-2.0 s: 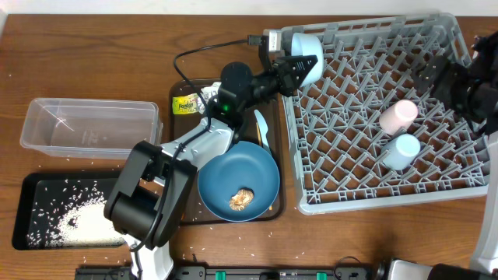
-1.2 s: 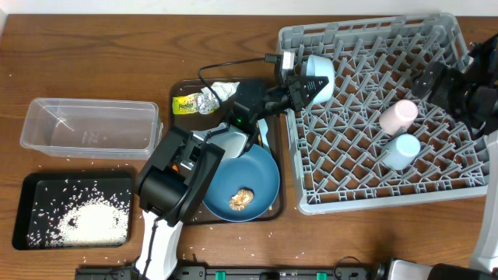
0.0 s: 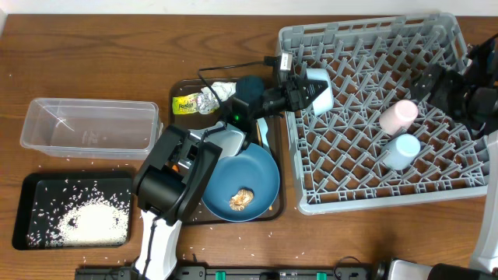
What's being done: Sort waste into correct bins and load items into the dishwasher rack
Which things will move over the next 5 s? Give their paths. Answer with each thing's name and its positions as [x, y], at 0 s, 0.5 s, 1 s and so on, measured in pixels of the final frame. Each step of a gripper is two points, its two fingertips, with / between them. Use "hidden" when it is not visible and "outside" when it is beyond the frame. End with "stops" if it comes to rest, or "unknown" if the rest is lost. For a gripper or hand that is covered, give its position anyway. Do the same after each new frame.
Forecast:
light blue small bowl: [319, 92] [316, 92] [312, 106] [310, 114] stops
orange carrot: [177, 194] [177, 194] [177, 194] [177, 194] [177, 194] [177, 194] [177, 194] [178, 193] [179, 196] [173, 196] [143, 198]
robot's left gripper: [321, 83]/[327, 83] [309, 88]/[316, 85] [279, 82]/[286, 77] [287, 86]/[293, 82] [232, 102]/[251, 95] [173, 147]/[204, 141] [159, 191]/[181, 182] [169, 201]/[186, 194] [180, 198]/[188, 195] [174, 199]/[181, 195] [124, 210]/[128, 202]
robot's right gripper: [412, 83]/[452, 103] [412, 83]/[452, 103] [412, 83]/[452, 103] [412, 84]/[452, 104] [395, 82]/[432, 97] [326, 92]/[360, 87] [312, 96]/[344, 87] stops

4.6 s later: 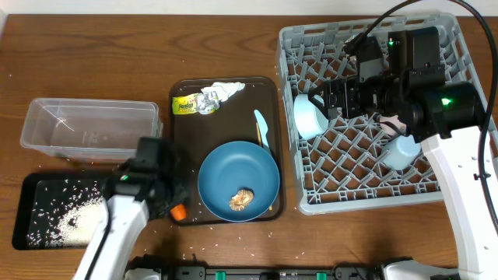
orange carrot: [171, 195] [139, 199] [106, 202] [107, 197] stops
dark blue plate: [239, 181] [239, 181] [239, 181] [239, 181] [239, 181] [239, 181] [239, 181] [236, 181] [229, 171] [195, 152] [128, 153]
brown food scrap: [241, 199] [241, 199] [241, 199] [241, 199] [241, 199] [241, 199] [241, 199] [238, 200] hidden hidden [110, 180]
robot's left gripper: [170, 200]/[176, 196] [116, 212]/[120, 204] [99, 217]/[104, 196] [99, 181]/[116, 154] [182, 158]/[210, 156] [224, 168]/[247, 175] [264, 193]/[281, 209] [258, 194]/[274, 209] [257, 196]/[259, 198] [254, 163]/[255, 164] [151, 128]/[152, 127]
robot's right gripper: [311, 95]/[345, 86] [312, 95]/[346, 86] [312, 95]/[347, 85] [311, 92]/[348, 83] [334, 77]/[375, 79] [345, 77]/[387, 82] [346, 77]/[388, 82] [346, 79]/[388, 84] [346, 84]/[388, 89] stops

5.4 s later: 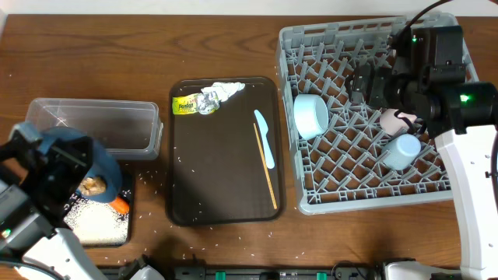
dark blue plate: [79, 164] [59, 163] [103, 122] [147, 81] [191, 40] [265, 51] [339, 62] [343, 75] [346, 77] [350, 81] [353, 85]
brown food scrap: [92, 185] hidden hidden hidden hidden hidden [75, 222] stops
robot's left gripper: [90, 139]/[90, 138] [64, 155]/[64, 155] [60, 172]/[61, 172] [90, 108]/[91, 108] [203, 45]/[203, 45] [304, 38]/[305, 38] [348, 65]/[348, 65] [357, 77]/[358, 77] [356, 72]/[357, 72] [366, 77]/[366, 77] [365, 80]/[365, 80]
robot's right gripper: [349, 82]/[391, 87] [349, 80]/[391, 86] [349, 82]/[391, 87] [350, 74]/[392, 81] [391, 67]/[432, 84] [406, 70]/[446, 91] [412, 72]/[452, 93] [410, 77]/[450, 98] [411, 79]/[451, 100] [411, 79]/[451, 101] [410, 82]/[450, 104]

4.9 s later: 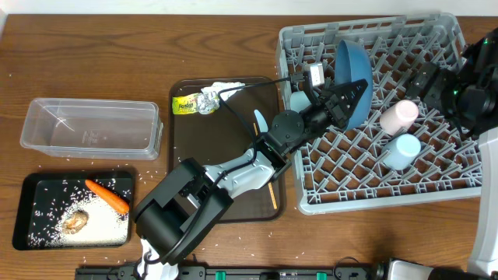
dark blue plate: [353, 85] [352, 84] [350, 89] [340, 100] [331, 111] [323, 120] stops
robot's left gripper: [365, 80]/[365, 80] [363, 78]/[363, 78] [359, 79]/[364, 79] [345, 88]/[369, 85] [330, 99]/[358, 93] [281, 108]/[317, 103] [219, 110]/[258, 104] [191, 111]/[227, 114] [190, 106]/[213, 109] [204, 116]/[204, 116] [187, 112]/[212, 113]
robot's right gripper: [410, 82]/[450, 104] [410, 85]/[450, 106] [409, 86]/[449, 107] [409, 86]/[449, 108] [409, 86]/[449, 107] [409, 86]/[450, 108] [409, 86]/[449, 108] [372, 88]/[411, 99] [358, 96]/[396, 106] stops

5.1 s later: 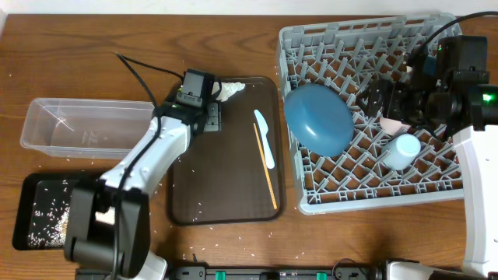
yellow foil wrapper: [196, 100] [198, 101] [197, 99] [195, 95] hidden hidden [118, 135] stops
crumpled white napkin: [223, 90] [223, 90] [230, 90] [241, 90] [241, 90] [241, 90] [241, 90] [241, 90] [242, 89] [246, 87] [251, 87]
robot's left gripper: [187, 115]/[212, 115] [187, 115]/[203, 111] [195, 122]/[196, 122] [137, 113]/[138, 113] [113, 134]/[114, 133] [116, 131]/[127, 109] [188, 82]/[212, 86] [217, 88]/[238, 97] [224, 92]/[239, 99] [230, 92]/[235, 94] [230, 93]/[231, 93]

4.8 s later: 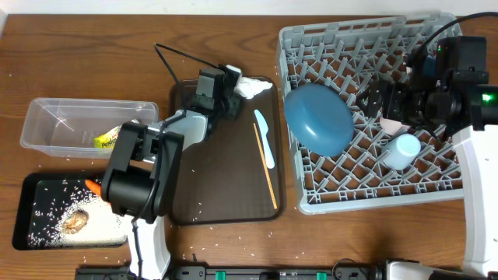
crumpled white napkin: [251, 87] [251, 87] [252, 87] [251, 87] [251, 87] [251, 87] [249, 86] [230, 89] [176, 101] [128, 134] hidden
robot's left gripper: [232, 95]/[232, 96] [226, 82]/[239, 84] [231, 91]/[246, 92] [238, 92]/[239, 92] [210, 91]/[211, 90] [235, 89]/[252, 87] [239, 91]/[250, 90] [238, 95]/[239, 95] [178, 103]/[179, 103] [113, 124]/[121, 119] [110, 132]/[140, 115]

